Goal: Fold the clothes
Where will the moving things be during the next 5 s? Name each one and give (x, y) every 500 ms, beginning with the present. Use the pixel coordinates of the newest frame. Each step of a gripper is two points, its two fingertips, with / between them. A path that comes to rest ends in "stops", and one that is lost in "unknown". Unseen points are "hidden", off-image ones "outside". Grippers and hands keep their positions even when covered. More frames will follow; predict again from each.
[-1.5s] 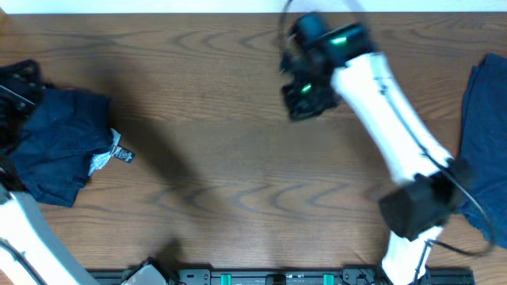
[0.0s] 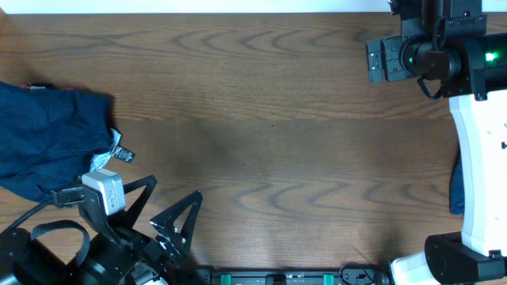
robot's left gripper: (152, 172)/(195, 187) (160, 182)/(201, 196) (141, 157)/(189, 176) (83, 113)/(147, 127) (28, 177)/(81, 164) (80, 177)/(128, 160) (103, 182)/(144, 165) (115, 183)/(153, 167) stops

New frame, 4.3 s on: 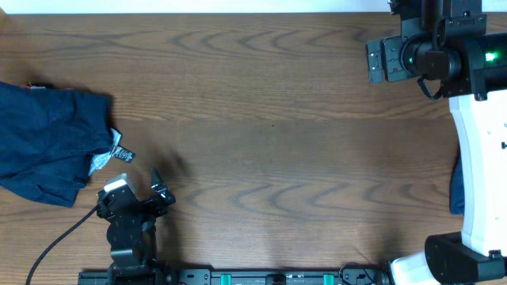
robot's right gripper: (369, 58)/(421, 47) (369, 58)/(421, 47) (370, 54)/(423, 43) (425, 85)/(494, 75) (410, 162)/(459, 160) (380, 160)/(414, 161) (370, 163)/(398, 165) (366, 164)/(398, 165) (361, 165)/(402, 164) stops

